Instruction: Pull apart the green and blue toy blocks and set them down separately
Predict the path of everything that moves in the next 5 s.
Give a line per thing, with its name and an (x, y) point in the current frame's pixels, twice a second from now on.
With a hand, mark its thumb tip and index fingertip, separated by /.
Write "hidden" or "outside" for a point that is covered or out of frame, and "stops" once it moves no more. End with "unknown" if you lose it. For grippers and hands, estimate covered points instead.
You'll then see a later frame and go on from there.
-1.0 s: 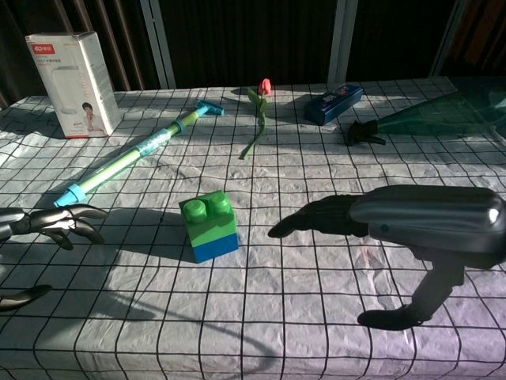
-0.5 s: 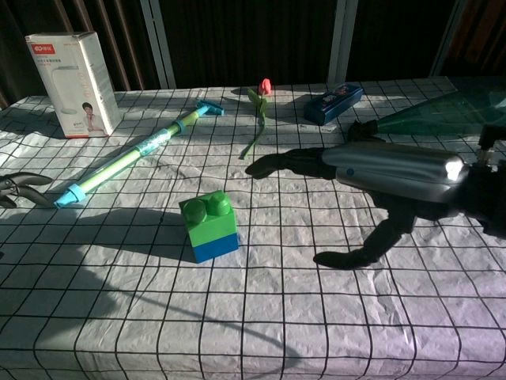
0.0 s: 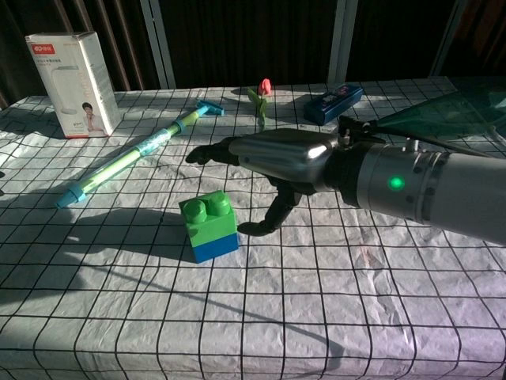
green toy block: (208, 217) (208, 217) (202, 217) (199, 195) (187, 99) (152, 46) (130, 54) (117, 69) (116, 68) (117, 67) (132, 40)
blue toy block: (212, 239) (212, 239) (207, 238) (203, 219) (183, 133) (138, 88) (115, 94) (102, 109) (97, 108) (93, 107) (71, 92)
left robot hand: (0, 237)/(5, 174) outside outside outside outside (41, 101)/(74, 91) (93, 133)/(85, 105) (98, 130)/(85, 109) (91, 127)/(84, 108) (81, 117)/(72, 100) (54, 98)/(50, 81)
right robot hand: (238, 229)/(187, 160) (217, 228)/(183, 182) (207, 226)/(182, 197) (204, 207)/(178, 174) (193, 113)/(165, 70) (159, 61)/(154, 16) (136, 70)/(130, 24) (123, 86)/(119, 39) (124, 88)/(118, 39) (126, 88)/(120, 39) (138, 56)/(136, 16)

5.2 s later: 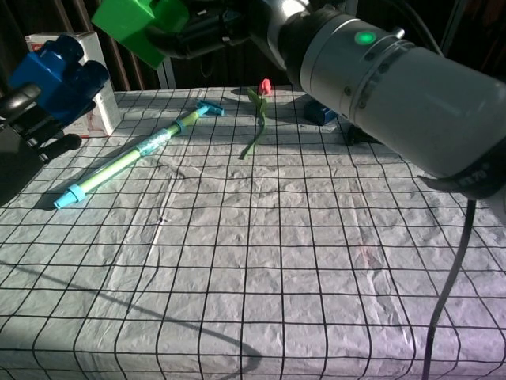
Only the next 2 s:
green toy block: (141, 21) (252, 34) (317, 186) (329, 201) (334, 203)
blue toy block: (58, 82) (30, 116) (36, 232) (30, 234) (27, 234)
left robot hand: (40, 89)/(38, 71) (2, 129)/(8, 101) (14, 248)/(30, 203) outside outside
right robot hand: (146, 34)/(146, 0) (255, 41)/(245, 28) (325, 196)/(302, 166) (359, 189)/(330, 135) outside

